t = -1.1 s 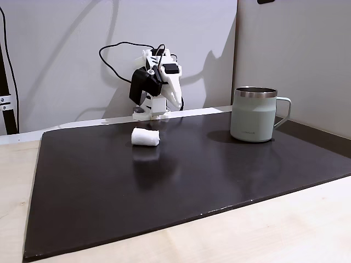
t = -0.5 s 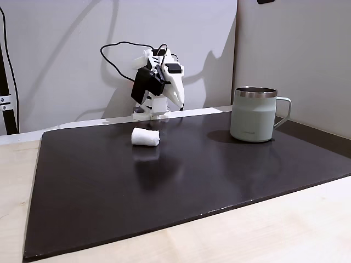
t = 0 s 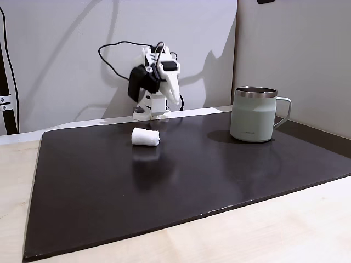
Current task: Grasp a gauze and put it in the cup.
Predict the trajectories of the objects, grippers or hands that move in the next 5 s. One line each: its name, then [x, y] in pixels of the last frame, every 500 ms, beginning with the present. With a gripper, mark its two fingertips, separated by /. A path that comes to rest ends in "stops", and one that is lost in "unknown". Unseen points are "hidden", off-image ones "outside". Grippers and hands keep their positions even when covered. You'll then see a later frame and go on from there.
white gauze roll: [145, 137] [145, 137] [145, 137] [145, 137] [145, 137] [145, 137] [145, 137] [148, 127] [151, 113] [159, 78] [189, 64]
white robot gripper: [178, 104]/[175, 104] [157, 82]/[156, 81] [155, 82]/[155, 81] [154, 84]/[154, 84] [150, 105]/[151, 103] [147, 125]/[148, 121] [144, 145]/[145, 140] [147, 135]/[148, 131] [151, 120]/[151, 116] [160, 84]/[159, 82] [191, 69]/[188, 69]

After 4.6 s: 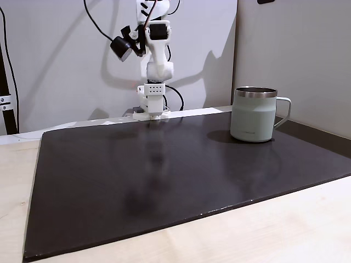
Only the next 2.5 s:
white gauze roll: [160, 71] [196, 62] [230, 69] [254, 77] [262, 78] hidden
white robot gripper: [161, 77]/[160, 76] [199, 67]/[194, 67] [235, 76]/[229, 76] [261, 83]/[253, 83] [272, 84]/[261, 85] [284, 77]/[261, 85]

